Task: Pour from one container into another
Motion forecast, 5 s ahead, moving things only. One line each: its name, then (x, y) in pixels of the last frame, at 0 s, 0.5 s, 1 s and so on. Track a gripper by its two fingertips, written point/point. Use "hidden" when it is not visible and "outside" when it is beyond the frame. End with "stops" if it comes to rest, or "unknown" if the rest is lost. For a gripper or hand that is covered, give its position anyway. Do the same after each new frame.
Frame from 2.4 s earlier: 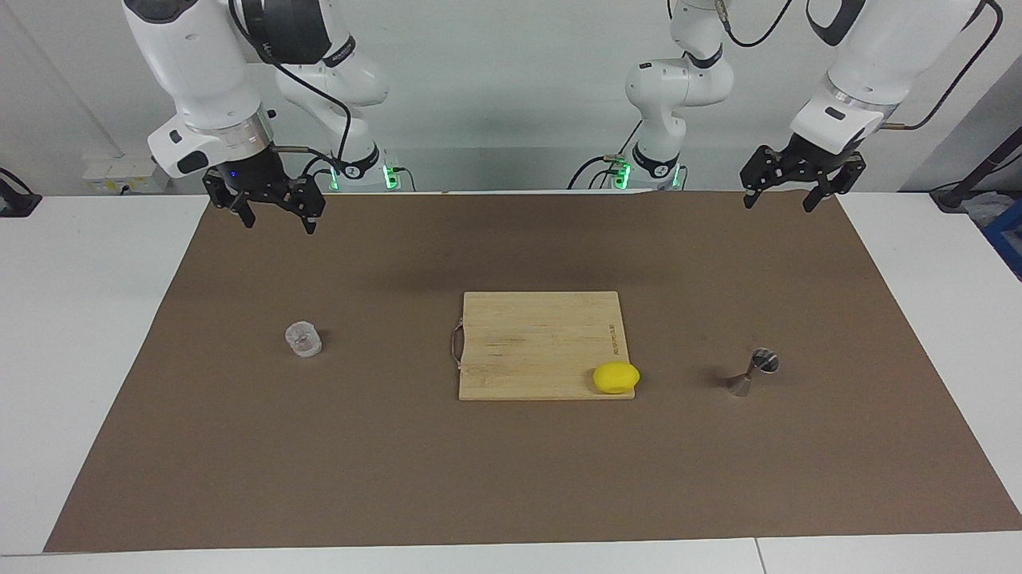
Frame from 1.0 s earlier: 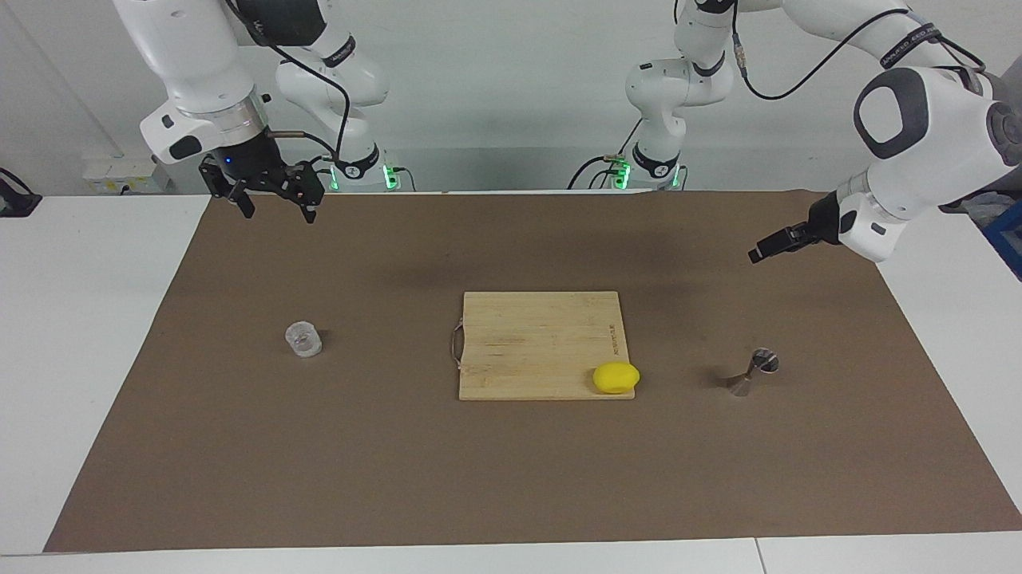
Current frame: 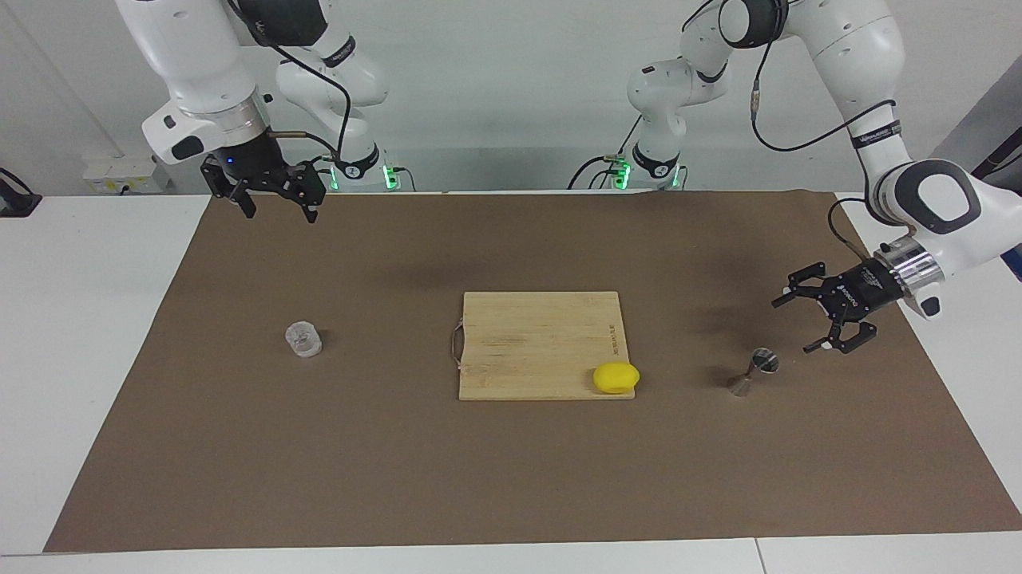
metal jigger: (754, 371) (754, 371) (754, 371) (754, 371) (754, 371) (754, 371) (754, 371) (754, 371) (739, 370) (666, 357) (554, 344)
robot's left gripper: (807, 349)/(777, 308) (813, 369)/(775, 331) (800, 373)/(763, 335) (793, 380)/(755, 342) (787, 380)/(752, 346) (785, 380)/(751, 347) (784, 380)/(752, 349) (777, 378)/(754, 355) (763, 376)/(743, 355) (695, 362)/(680, 337) (563, 342)/(553, 317)

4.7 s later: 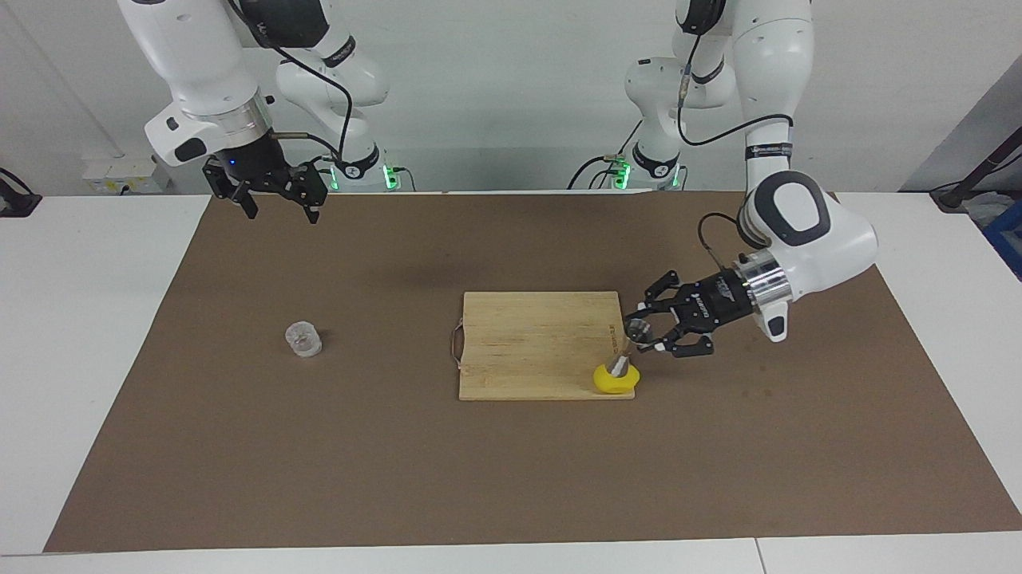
metal jigger: (628, 349) (527, 342) (498, 342) stops
robot's left gripper: (646, 350)/(634, 324) (531, 341)/(521, 317) (495, 340)/(486, 318) (505, 348)/(494, 326) (501, 348)/(490, 327) (511, 353)/(490, 313) (528, 331)/(510, 289) (621, 346)/(605, 306) (709, 358)/(699, 322) (733, 333)/(761, 311) (744, 279)/(792, 278)
robot's right gripper: (256, 214)/(312, 219) (255, 214)/(312, 219) (245, 214)/(301, 220) (245, 215)/(301, 221) (243, 217)/(295, 230) (234, 239)/(268, 268) (240, 272)/(252, 308) (257, 306)/(258, 345) (262, 321)/(260, 359) (285, 327)/(282, 365) (299, 325)/(298, 363)

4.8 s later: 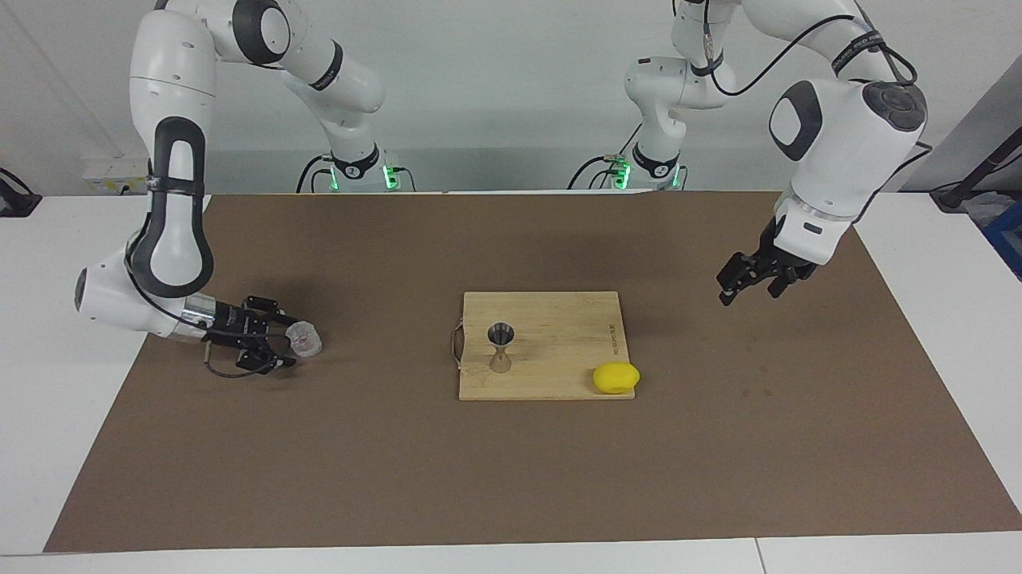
small clear cup: (303, 338) (303, 338) (303, 338) (302, 339) (320, 340) (369, 341) (424, 340) (461, 340) (474, 339) stops
robot's left gripper: (729, 299)/(774, 292) (759, 240)/(808, 241) (756, 215)/(809, 217) (753, 215)/(805, 215) (760, 205)/(811, 205) (761, 200)/(812, 200) (759, 200)/(810, 200) (757, 201)/(808, 200) stops
robot's right gripper: (295, 325)/(294, 362) (302, 324)/(301, 361) (306, 325)/(304, 361) (312, 334)/(310, 355) (319, 336)/(315, 357) (379, 336)/(374, 360) (433, 335)/(430, 359) (460, 338)/(460, 362) (471, 336)/(473, 359) (469, 332)/(474, 354) (472, 329)/(480, 350)

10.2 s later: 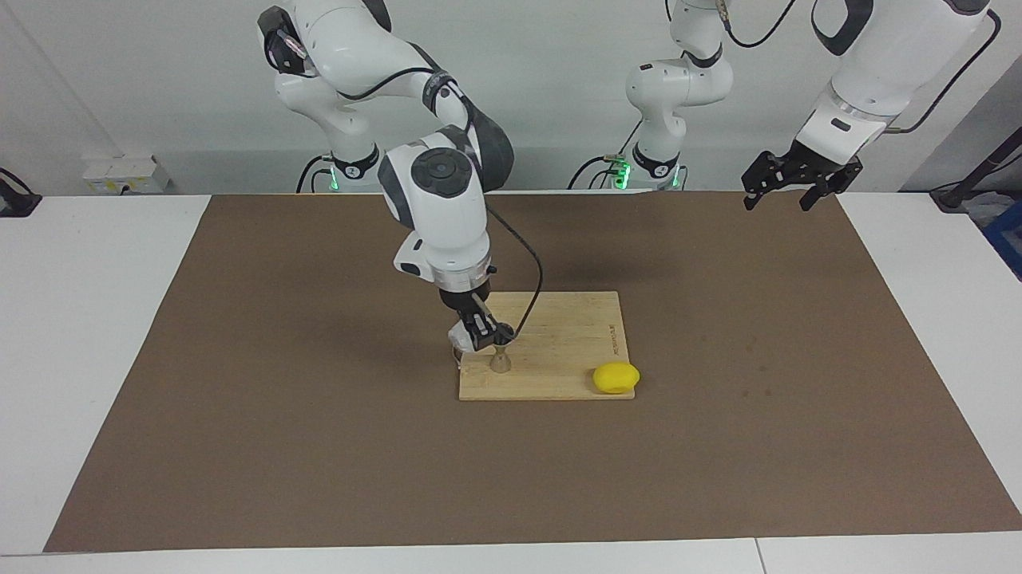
small clear cup: (468, 335) (439, 350) (383, 360) (344, 359) (325, 353) (321, 347) stops
robot's right gripper: (468, 326)/(478, 347) (434, 348)/(437, 372) (385, 356)/(384, 380) (351, 355)/(349, 378) (331, 345)/(329, 367) (328, 336)/(325, 365) (315, 322)/(312, 361) (287, 302)/(295, 337) (306, 304)/(343, 321) (311, 289)/(360, 297) (275, 244)/(331, 250)

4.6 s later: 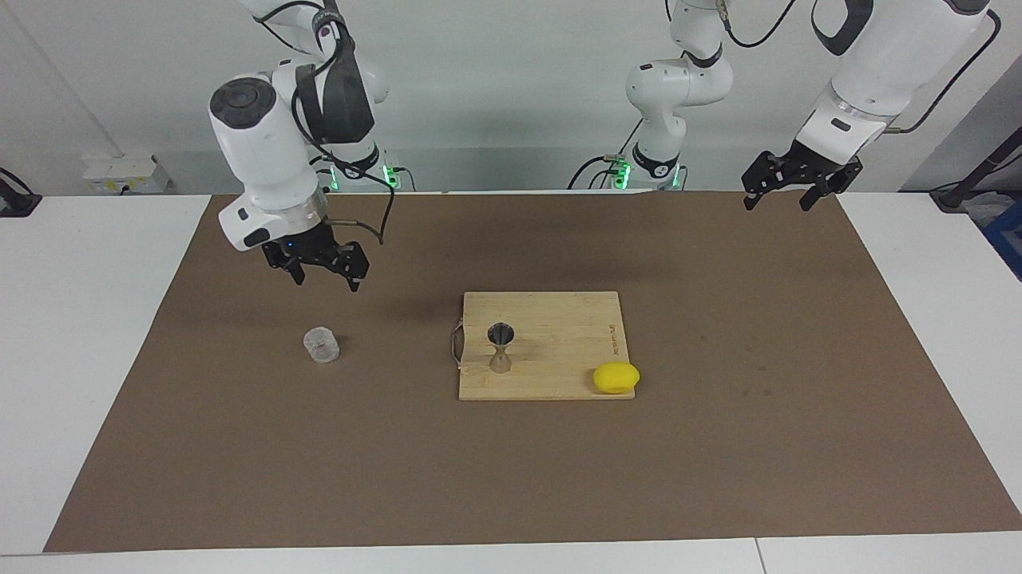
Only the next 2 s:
robot's right gripper: (304, 282)/(354, 289) (271, 234)/(327, 241) (270, 214)/(326, 222) stops

